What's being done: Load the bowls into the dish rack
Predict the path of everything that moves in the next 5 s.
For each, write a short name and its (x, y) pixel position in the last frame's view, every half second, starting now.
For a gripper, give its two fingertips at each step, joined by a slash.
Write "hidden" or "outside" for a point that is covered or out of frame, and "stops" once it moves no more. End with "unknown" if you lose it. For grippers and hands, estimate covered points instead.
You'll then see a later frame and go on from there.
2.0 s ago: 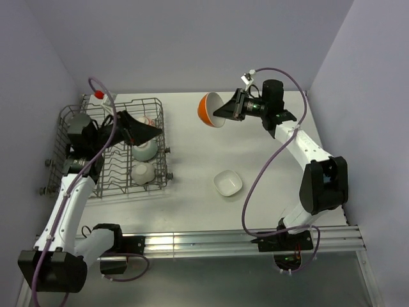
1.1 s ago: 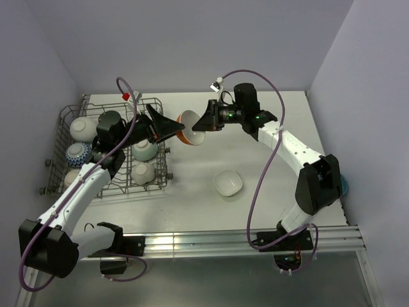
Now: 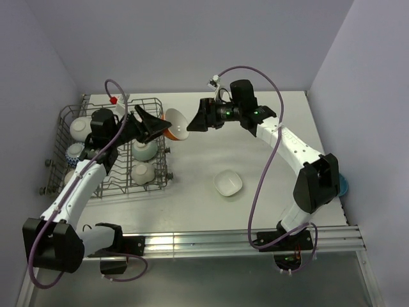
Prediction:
orange bowl with white inside: (175, 124) (128, 112) (106, 121) (102, 119) (99, 118) (101, 122) (107, 125) (110, 127) (113, 128) (116, 130) (116, 130)
robot's left gripper: (165, 130)/(170, 123) (120, 115)/(132, 111) (100, 119)/(116, 121) (95, 109)/(110, 116) (98, 113)/(110, 123) (102, 117)/(112, 127) (106, 121)/(116, 131) (109, 121)/(118, 132) (108, 120)/(122, 134) (108, 121)/(116, 129) (112, 136)/(116, 139)
robot's right gripper: (187, 128)/(199, 125) (200, 126)/(213, 124) (207, 130)/(221, 127) (208, 131)/(222, 128) (209, 131)/(223, 128) (209, 131)/(224, 128) (209, 131)/(224, 128) (210, 132)/(225, 129) (210, 132)/(225, 129) (216, 132)/(231, 128) (220, 131)/(235, 127)

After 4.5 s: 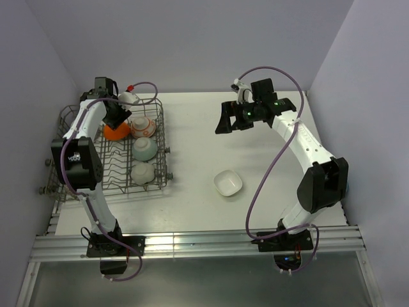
plain blue bowl: (333, 184) (333, 184) (333, 184) (333, 184) (333, 184) hidden hidden (301, 144) (247, 124) (203, 131) (190, 137)
robot's left gripper: (108, 121)/(116, 129) (112, 136)/(116, 140) (111, 125)/(124, 134) (116, 99)/(134, 111) (124, 104)/(141, 115) (125, 106)/(141, 117) (126, 109)/(142, 117) (116, 105)/(132, 106) (100, 96)/(112, 92) (147, 133)/(157, 131) (165, 139)/(175, 136)
robot's right gripper: (216, 132)/(231, 128) (220, 131)/(235, 127) (228, 130)/(243, 127) (281, 147)/(300, 144) (308, 188)/(328, 184) (314, 194)/(328, 190) (323, 197)/(325, 197) (300, 170)/(300, 170) (238, 134)/(238, 133) (196, 154)/(196, 153) (183, 156)/(183, 155)

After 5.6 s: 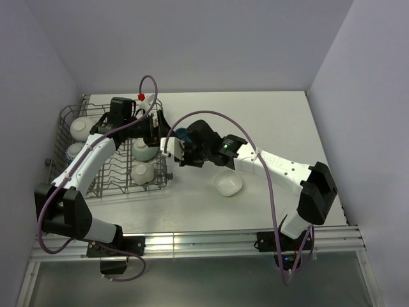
plain blue bowl: (184, 139) (185, 139) (183, 137) (175, 132) (148, 135) (111, 142) (95, 146) (102, 149) (109, 152) (114, 155) (114, 157)
robot's left gripper: (171, 143)/(180, 139) (174, 146)/(183, 141) (176, 144)/(181, 140) (166, 138)/(172, 132) (140, 138)/(147, 132) (98, 143)/(110, 141) (89, 145)/(102, 147) (98, 145)/(109, 148) (102, 146)/(113, 151) (107, 147)/(124, 154) (112, 138)/(133, 144)
robot's right gripper: (184, 161)/(184, 160) (185, 160)/(185, 159) (185, 158)/(185, 158) (182, 162)/(185, 146) (182, 162)/(187, 141) (195, 150)/(204, 130) (202, 149)/(213, 130) (206, 150)/(217, 130) (208, 151)/(219, 132) (208, 151)/(219, 132) (213, 153)/(225, 135)

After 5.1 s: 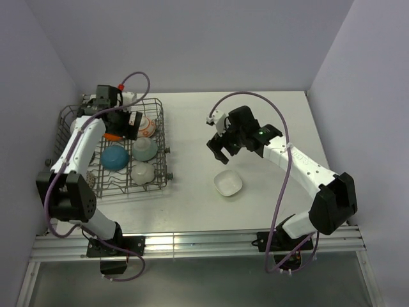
square lime-green bowl with white inside: (228, 183) (228, 183) (228, 183) (226, 178) (213, 152) (200, 125) (194, 122) (193, 124) (193, 125) (170, 129) (130, 146)
robot's left gripper: (114, 133)/(136, 138) (120, 129)/(136, 133) (123, 134)/(135, 141) (124, 134)/(135, 142) (130, 132)/(142, 139) (164, 128)/(174, 128) (175, 128)/(185, 121) (181, 128)/(189, 124) (182, 129)/(188, 126) (166, 131)/(173, 126) (123, 149)/(136, 147)
robot's right gripper: (216, 157)/(228, 141) (233, 174)/(245, 164) (233, 182)/(242, 177) (235, 181)/(235, 181) (212, 141)/(212, 141) (202, 124)/(202, 124) (197, 126)/(197, 126) (197, 127)/(197, 127) (196, 128)/(196, 128) (189, 129)/(200, 130) (195, 130)/(207, 129)

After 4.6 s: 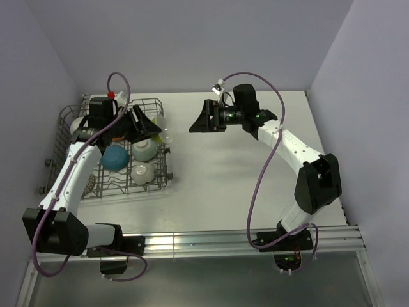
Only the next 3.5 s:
square lime-green bowl with white inside: (160, 130) (118, 152) (100, 174) (103, 176) (107, 177) (110, 179) (114, 181) (114, 181)
robot's left gripper: (153, 135)/(161, 130) (113, 153)/(126, 152) (95, 172)/(109, 173) (96, 174)/(110, 178) (103, 173)/(116, 177) (105, 173)/(119, 177) (108, 166)/(129, 172) (120, 128)/(143, 134)
robot's right gripper: (190, 130)/(201, 130) (196, 131)/(209, 128) (197, 132)/(210, 130) (198, 133)/(211, 130) (198, 133)/(211, 130) (198, 134)/(212, 131) (199, 134)/(212, 132) (212, 132)/(227, 129)

